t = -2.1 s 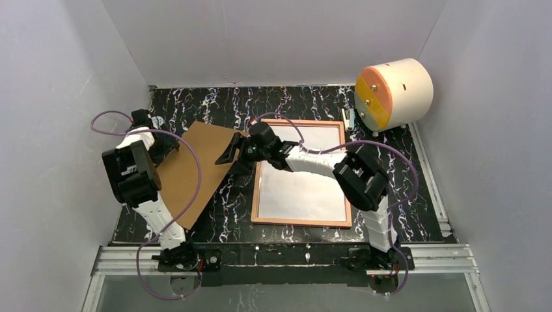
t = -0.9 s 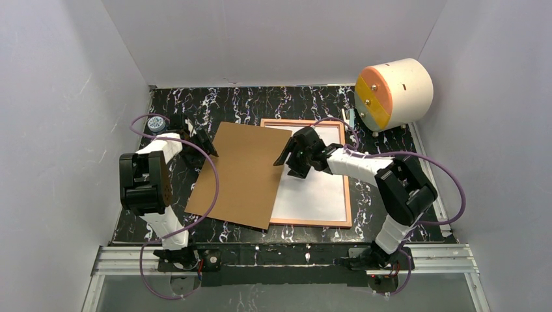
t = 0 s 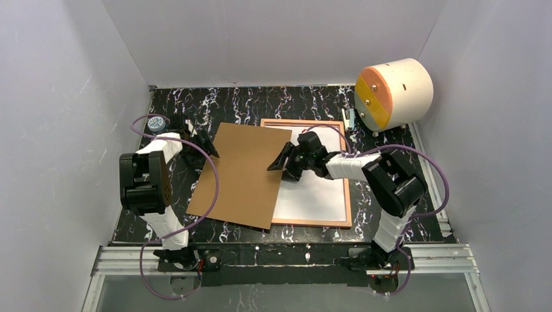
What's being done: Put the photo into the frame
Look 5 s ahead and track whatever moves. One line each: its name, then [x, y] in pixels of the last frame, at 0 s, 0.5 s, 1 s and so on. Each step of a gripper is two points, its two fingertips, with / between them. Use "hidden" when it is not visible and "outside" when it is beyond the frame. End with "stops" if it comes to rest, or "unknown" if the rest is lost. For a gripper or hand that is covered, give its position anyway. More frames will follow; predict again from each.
brown backing board: [241, 174] [240, 170] [245, 166] [245, 155] [249, 143] [245, 143] [243, 143] [244, 143] [242, 142] [239, 136] [237, 135]
robot's left gripper: [206, 167]/[219, 157] [204, 170]/[218, 160] [224, 147]/[246, 147] [255, 147]/[279, 158] [246, 148]/[264, 156] [247, 156]/[255, 159] [244, 159]/[245, 160] [243, 157]/[243, 158] [247, 138]/[247, 138] [236, 127]/[236, 127] [233, 127]/[233, 127]
robot's right gripper: [268, 168]/[278, 176] [269, 162]/[269, 162] [274, 155]/[274, 155] [263, 139]/[263, 139] [260, 134]/[260, 134] [257, 136]/[257, 136] [256, 135]/[256, 136] [251, 121]/[263, 137] [286, 113]/[297, 128] [257, 181]/[274, 171] [233, 198]/[250, 179]

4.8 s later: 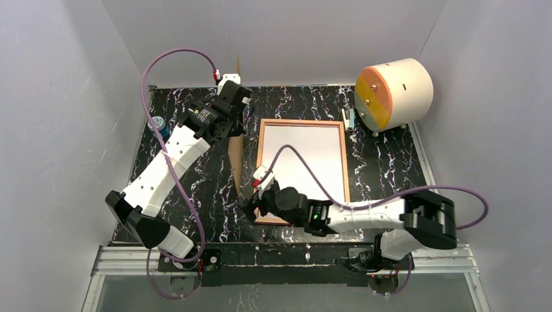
brown backing board: [237, 135] [235, 134] [234, 134] [231, 138] [228, 131] [207, 112] [209, 101] [233, 109] [260, 128] [288, 147] [288, 152]
wooden picture frame: [302, 172] [303, 172] [309, 169] [315, 166] [315, 166] [315, 166] [315, 166] [314, 166] [312, 166] [311, 166] [296, 168]
robot's left gripper: [233, 127]/[233, 127] [231, 128]/[232, 128] [215, 132]/[238, 127] [199, 130]/[219, 120] [208, 123]/[208, 123] [193, 106]/[193, 106] [186, 85]/[186, 85] [225, 95]/[225, 95] [257, 116]/[257, 116] [266, 131]/[266, 131] [263, 137]/[263, 137]
robot's right gripper: [237, 202]/[254, 183] [229, 180]/[246, 166] [243, 168]/[244, 167] [242, 169]/[243, 168] [240, 170]/[243, 168] [223, 182]/[245, 165] [258, 163]/[283, 148] [341, 148]/[364, 156] [357, 170]/[375, 185] [348, 169]/[362, 184] [336, 177]/[342, 192]

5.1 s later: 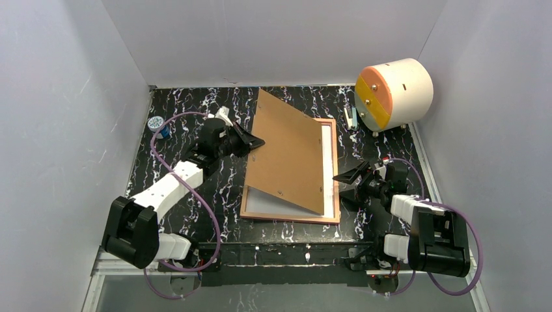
brown backing board: [287, 153] [290, 153] [292, 156] [294, 158] [294, 159] [292, 162] [291, 164] [290, 168] [289, 168] [284, 171] [283, 175]
robot's left gripper: [264, 140]/[264, 140] [267, 140]/[267, 140] [268, 146]/[268, 146] [272, 148]/[272, 148] [268, 155]/[271, 151] [261, 160]/[273, 150] [253, 160]/[270, 150] [236, 160]/[257, 152] [241, 172]/[252, 169] [239, 182]/[241, 181] [232, 184]/[242, 180]
robot's right gripper: [334, 177]/[340, 193] [334, 177]/[339, 193] [334, 177]/[339, 193] [334, 177]/[339, 193] [333, 178]/[338, 194] [333, 178]/[338, 194] [333, 178]/[338, 194] [336, 176]/[343, 191] [334, 172]/[341, 180] [324, 178]/[330, 182] [328, 166]/[341, 174]

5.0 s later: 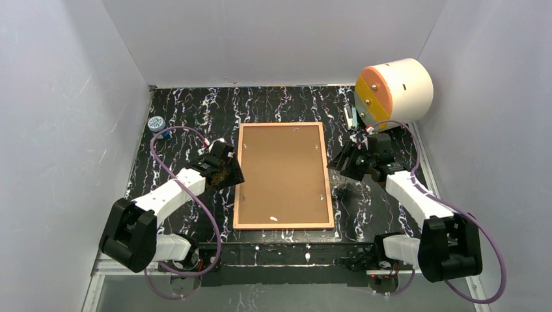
robot's left gripper: [232, 184]/[242, 180] [233, 191]/[239, 188] [237, 190]/[241, 188] [237, 189]/[238, 188] [238, 189]/[239, 188] [238, 190]/[240, 189] [238, 189]/[240, 188] [236, 174]/[249, 168] [234, 172]/[239, 170] stops
robot's right gripper: [328, 166]/[340, 173] [282, 189]/[294, 193] [255, 195]/[260, 198] [247, 195]/[250, 197] [245, 195]/[245, 196] [241, 195]/[241, 195] [247, 198]/[247, 198] [267, 177]/[271, 179] [275, 167]/[280, 170] [256, 155]/[262, 157] [250, 143]/[255, 145]

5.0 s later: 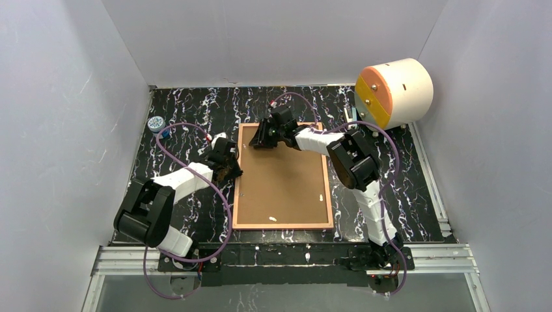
robot's left gripper: [237, 173]/[240, 172] [238, 173]/[240, 172] [238, 173]/[241, 172] [239, 173]/[241, 172] [239, 173]/[241, 172] [239, 173]/[241, 172] [235, 175]/[238, 174] [224, 181]/[239, 175] [263, 219]/[280, 224] [279, 241]/[292, 249] [269, 224]/[282, 227]
robot's right gripper: [250, 143]/[255, 145] [245, 141]/[249, 142] [242, 144]/[246, 145] [242, 144]/[244, 145] [241, 144]/[243, 144] [240, 145]/[242, 145] [248, 140]/[253, 140] [298, 160]/[312, 162] [333, 172]/[352, 180] [336, 178]/[354, 189] [328, 182]/[343, 192]

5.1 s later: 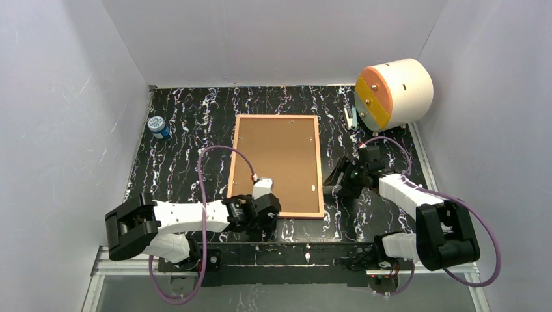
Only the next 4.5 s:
brown backing board: [277, 165] [276, 160] [276, 158] [277, 158] [277, 159] [269, 163] [272, 171] [279, 176] stops
wooden picture frame: [277, 165] [276, 160] [276, 158] [277, 158] [277, 159] [269, 163] [272, 171] [279, 176] stops
robot's left gripper: [263, 220]/[275, 221] [242, 209]/[255, 206] [241, 208]/[254, 204] [242, 207]/[255, 202] [230, 200]/[240, 195] [207, 197]/[217, 192] [206, 198]/[216, 194] [214, 194]/[224, 190] [213, 180]/[228, 172] [215, 193]/[225, 186]
robot's right gripper: [324, 183]/[339, 193] [314, 154]/[328, 161] [292, 105]/[306, 108] [293, 106]/[307, 106] [307, 120]/[320, 118] [307, 141]/[322, 139] [317, 167]/[334, 170] [330, 182]/[348, 189] [307, 169]/[324, 175] [258, 176]/[265, 179]

